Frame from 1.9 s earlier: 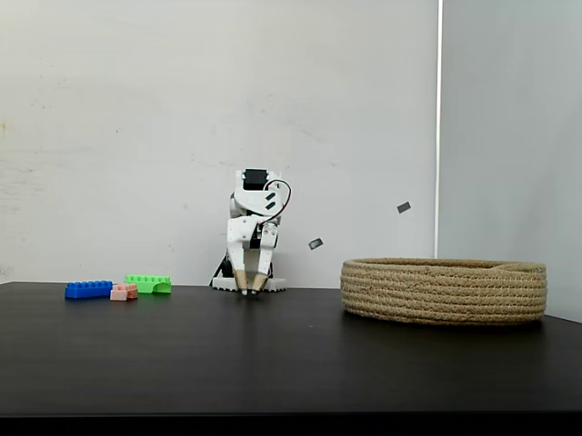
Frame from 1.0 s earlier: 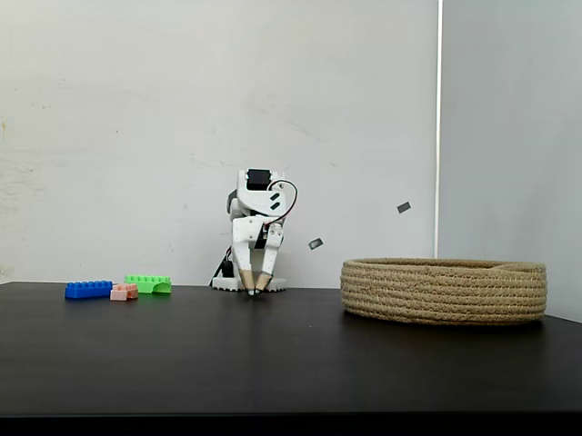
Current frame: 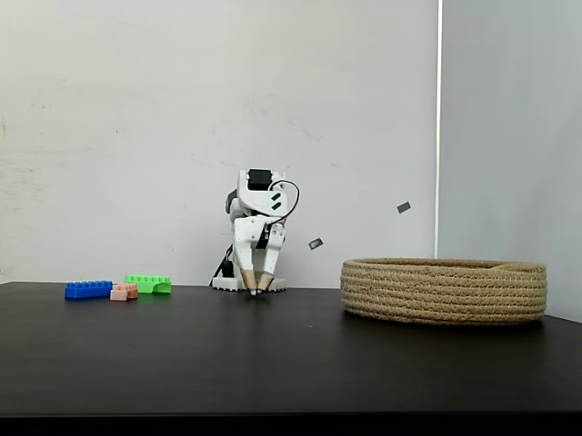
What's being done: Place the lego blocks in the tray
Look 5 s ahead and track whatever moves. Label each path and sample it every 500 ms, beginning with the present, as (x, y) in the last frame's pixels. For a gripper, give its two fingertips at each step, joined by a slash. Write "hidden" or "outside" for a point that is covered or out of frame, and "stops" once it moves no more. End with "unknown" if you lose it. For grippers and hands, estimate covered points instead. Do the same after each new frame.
green lego block: (148, 284) (148, 284) (148, 284) (148, 284) (148, 284) (148, 284) (146, 284) (154, 256) (176, 199) hidden hidden
gripper: (255, 298)/(255, 298) (246, 277)/(271, 270) (183, 246)/(205, 231) (149, 259)/(152, 251) (147, 274)/(145, 272) (141, 285)/(135, 285) (132, 301)/(129, 302) (123, 278)/(121, 276) (218, 188)/(226, 180) (364, 170)/(376, 162) (392, 229)/(427, 211)

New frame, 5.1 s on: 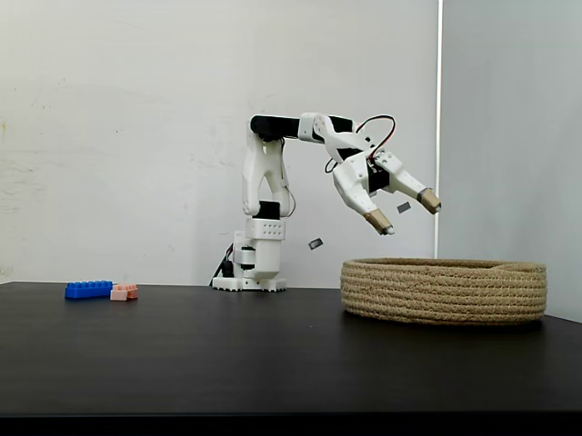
pink lego block: (124, 292) (124, 292) (124, 292) (124, 292) (124, 292) (123, 291) (150, 272) (286, 214) (397, 213) hidden hidden
gripper: (392, 229)/(439, 205) (293, 217)/(340, 192) (138, 228)/(182, 223) (116, 273)/(163, 279) (112, 294)/(160, 300) (108, 310)/(123, 313) (132, 281)/(143, 281) (296, 217)/(309, 212) (397, 230)/(417, 221) (349, 217)/(403, 193) (151, 225)/(185, 213)

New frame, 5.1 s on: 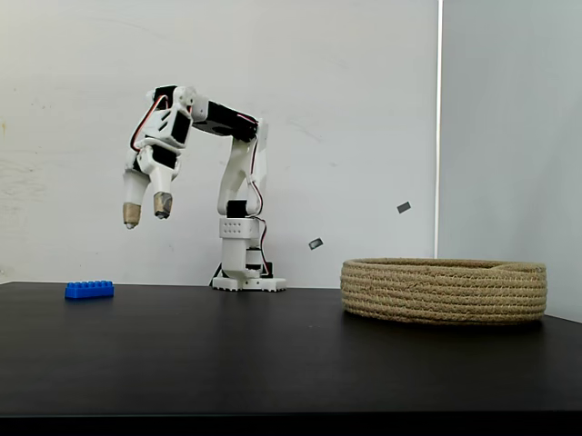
blue lego block: (89, 290) (89, 290) (88, 290) (89, 284) (112, 251) hidden hidden hidden hidden hidden hidden
gripper: (134, 229)/(165, 220) (82, 245)/(115, 246) (74, 290)/(113, 297) (74, 305)/(83, 306) (121, 247)/(131, 244) (304, 208)/(317, 202) (386, 235)/(403, 229) (364, 234)/(412, 217) (252, 239)/(252, 239) (236, 284)/(236, 284) (241, 298)/(243, 298)

